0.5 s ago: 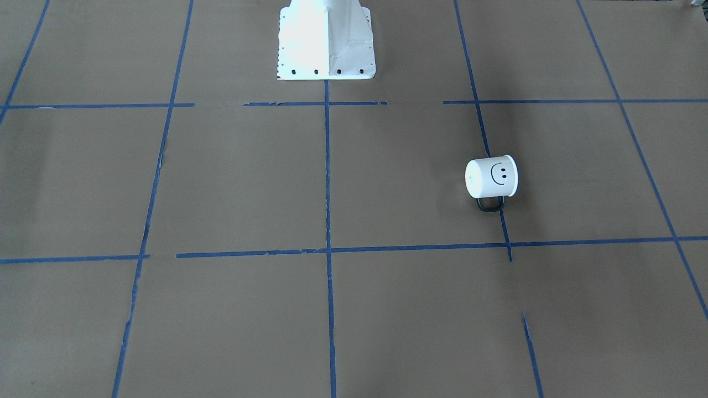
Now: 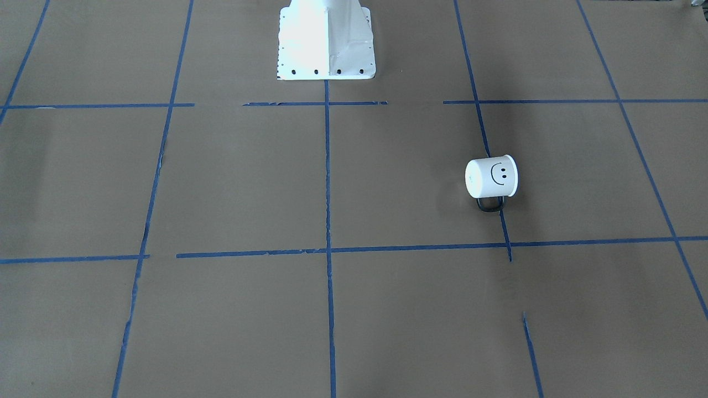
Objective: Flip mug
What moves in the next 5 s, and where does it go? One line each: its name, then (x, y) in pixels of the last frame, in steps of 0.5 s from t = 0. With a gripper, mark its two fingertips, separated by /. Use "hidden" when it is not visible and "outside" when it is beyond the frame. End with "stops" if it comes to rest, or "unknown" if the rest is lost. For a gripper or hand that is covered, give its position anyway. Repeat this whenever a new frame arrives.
white smiley mug with black handle: (491, 178) (491, 178) (491, 178) (491, 178) (491, 178) (490, 177) (487, 173) (485, 174) (483, 177) (452, 173) (417, 169)
robot's left gripper: outside outside/(705, 144) (647, 164)/(613, 159) (569, 165)/(545, 160) (543, 178)/(528, 168) (511, 178)/(499, 165) (485, 160)/(478, 152) (486, 156)/(485, 154) (477, 162)/(476, 161) (441, 157)/(439, 157) (380, 155)/(377, 156)

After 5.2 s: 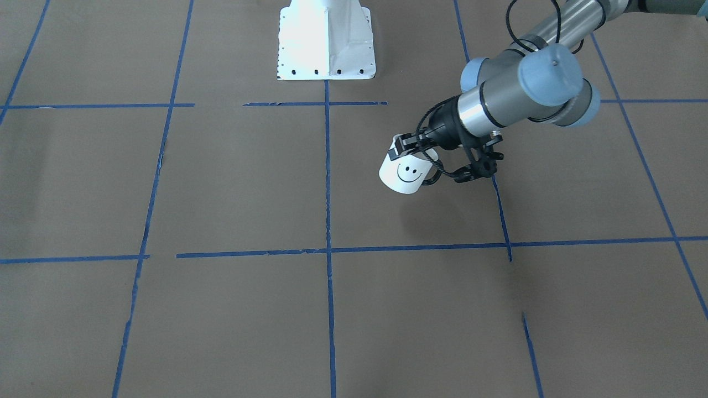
white smiley mug with black handle: (406, 168) (368, 167) (333, 166) stops
robot's left gripper: (358, 157)/(355, 158) (314, 159)/(311, 160) (314, 162)/(311, 164) (320, 159)/(306, 166) (351, 145)/(313, 160) (452, 164)/(413, 166) (603, 171)/(564, 167) (706, 152)/(665, 147) outside outside outside

